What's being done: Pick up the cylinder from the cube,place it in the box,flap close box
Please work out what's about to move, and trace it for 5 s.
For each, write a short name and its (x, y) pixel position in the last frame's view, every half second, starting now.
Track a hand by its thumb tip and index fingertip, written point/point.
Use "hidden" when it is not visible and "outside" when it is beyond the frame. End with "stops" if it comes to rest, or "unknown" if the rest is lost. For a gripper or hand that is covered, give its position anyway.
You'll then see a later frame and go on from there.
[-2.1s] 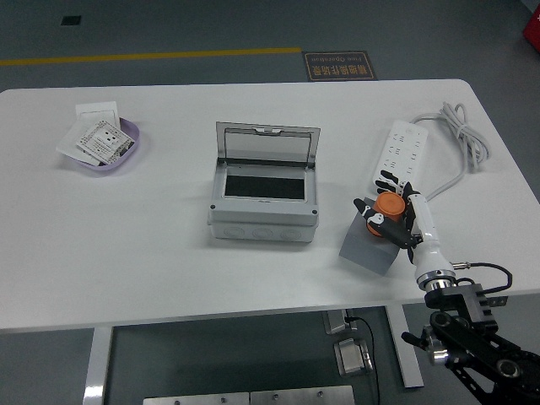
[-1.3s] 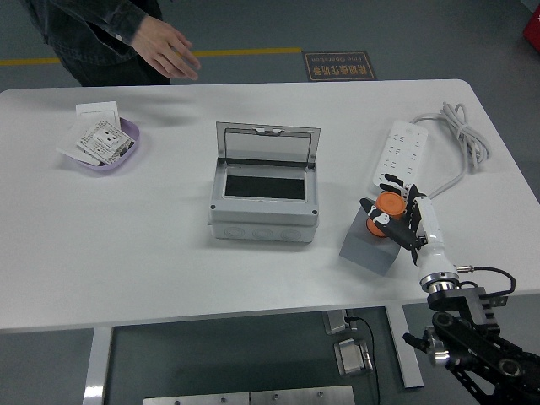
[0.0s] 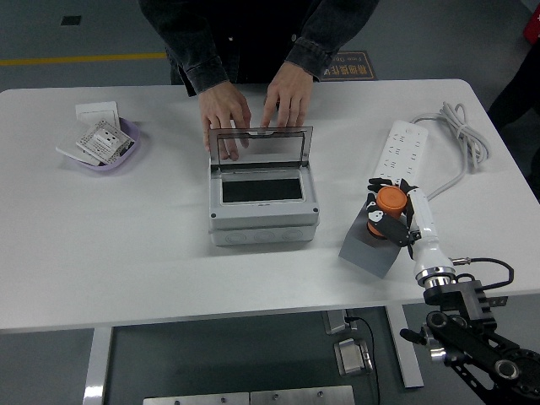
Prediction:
orange cylinder: (387, 212) (379, 194) (342, 166) (296, 164) (268, 172) (263, 173) (263, 175) (253, 192) (237, 192) (236, 192) (279, 192)
black and white robot hand: (370, 196)/(370, 181) (359, 191)/(355, 172) (319, 173)/(313, 154) (276, 174)/(269, 157) (247, 185)/(239, 167) (241, 187)/(235, 173) (236, 184)/(234, 168) (216, 188)/(231, 161) (216, 179)/(236, 151) (240, 143)/(261, 115) (246, 112)/(269, 89)
human hand on the left: (249, 126)/(246, 146) (244, 123)/(241, 140) (246, 121)/(244, 139) (247, 119)/(245, 138) (247, 119)/(245, 138) (247, 119)/(245, 138) (247, 119)/(245, 138) (247, 120)/(245, 138) (241, 124)/(241, 146) (208, 148)/(219, 191) (180, 158)/(185, 185)
human hand on the right: (265, 108)/(263, 129) (260, 124)/(268, 156) (260, 122)/(268, 157) (261, 120)/(268, 157) stops

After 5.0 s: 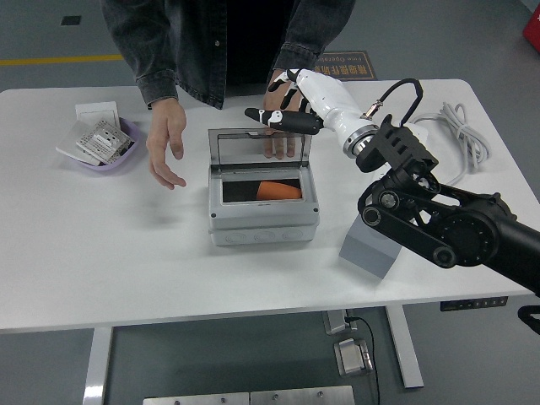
transparent box lid: (261, 148) (261, 148) (261, 148) (260, 152) (260, 155) (260, 159) (260, 160) (261, 164) (262, 172) (262, 174) (262, 183)
black and white robot hand: (246, 112)/(269, 89) (234, 119)/(261, 103) (220, 139)/(251, 123) (227, 152)/(251, 134) (231, 162)/(252, 142) (235, 173)/(255, 153) (238, 175)/(258, 154) (239, 185)/(257, 162) (246, 197)/(262, 171) (251, 196)/(269, 170) (262, 195)/(278, 170)
human hand on the left: (180, 158)/(185, 185) (233, 121)/(233, 132) (251, 120)/(249, 136) (250, 117)/(248, 136) (250, 118)/(248, 140) (250, 119)/(250, 144) (250, 119)/(250, 144) (250, 119)/(250, 144) (249, 117)/(249, 144) (250, 111)/(250, 130) (116, 35)/(113, 47)
human hand on the right: (263, 118)/(268, 157) (263, 118)/(268, 157) (263, 118)/(268, 157) (262, 116)/(268, 156) (262, 117)/(267, 155) (262, 117)/(266, 153) (262, 117)/(266, 153) (262, 117)/(267, 155) (262, 117)/(267, 156) (265, 117)/(268, 156) (248, 119)/(267, 156)

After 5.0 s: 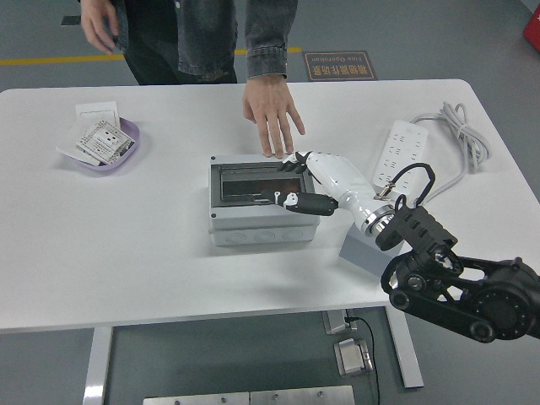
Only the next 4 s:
black and white robot hand: (262, 195)/(278, 170) (326, 151)/(340, 137) (433, 117)/(422, 118) (503, 96)/(477, 100) (500, 99)/(500, 92) (474, 113)/(503, 97) (484, 114)/(501, 102) (496, 107)/(491, 103) (496, 106)/(482, 108)
human hand on the left: (116, 35)/(113, 47) (28, 76)/(20, 82) outside outside outside outside outside outside outside

